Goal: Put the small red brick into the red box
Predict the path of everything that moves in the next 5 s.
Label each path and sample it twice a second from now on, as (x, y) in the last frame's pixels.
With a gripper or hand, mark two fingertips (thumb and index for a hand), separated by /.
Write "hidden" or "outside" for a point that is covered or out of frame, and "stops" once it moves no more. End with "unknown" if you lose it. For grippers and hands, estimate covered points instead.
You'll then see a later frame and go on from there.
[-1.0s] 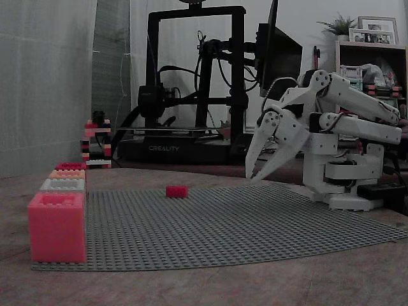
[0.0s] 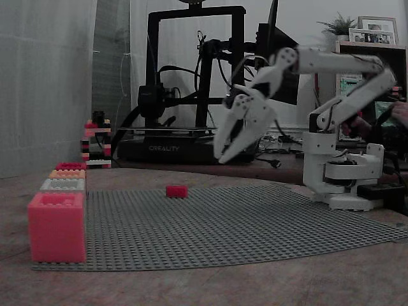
small red brick: (177, 191) (177, 191) (177, 191) (177, 191) (177, 191) (155, 179) (109, 153) (83, 147) (76, 153) hidden hidden
human hand on the left: (347, 122)/(344, 133) (339, 123)/(335, 132) (339, 125)/(335, 136) (338, 126)/(334, 138) (337, 128)/(333, 139) (337, 129)/(332, 140) outside (300, 119)/(296, 127) (299, 119)/(295, 127) outside (345, 117)/(343, 129)
human hand on the right: (394, 112)/(395, 104) (378, 102)/(376, 97) (374, 100)/(372, 94) (372, 99)/(371, 93) (372, 98)/(370, 93) (370, 98)/(368, 94) (366, 99)/(364, 95) (363, 100)/(360, 97) (361, 102)/(358, 99) (364, 99)/(361, 97) (389, 103)/(387, 98)
gripper: (222, 163)/(222, 163) (194, 165)/(194, 165) (183, 176)/(175, 177) (181, 185)/(171, 186) (179, 192)/(169, 193) (165, 190)/(162, 190) (107, 154)/(104, 152) (81, 150)/(78, 147) (76, 161)/(73, 158) (71, 153)/(64, 145) (115, 122)/(115, 122)

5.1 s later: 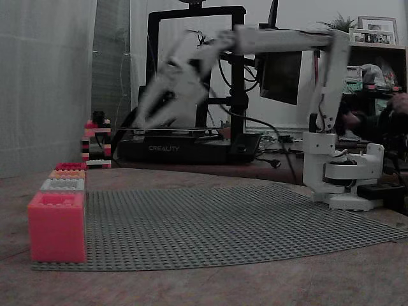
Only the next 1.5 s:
human hand on the left: (345, 117)/(343, 129) (368, 131)/(366, 140) outside outside
human hand on the right: (393, 104)/(391, 98) (402, 126)/(397, 120) outside outside
gripper: (131, 126)/(131, 126) (229, 180)/(228, 179) (251, 184)/(249, 183) (251, 183)/(251, 183)

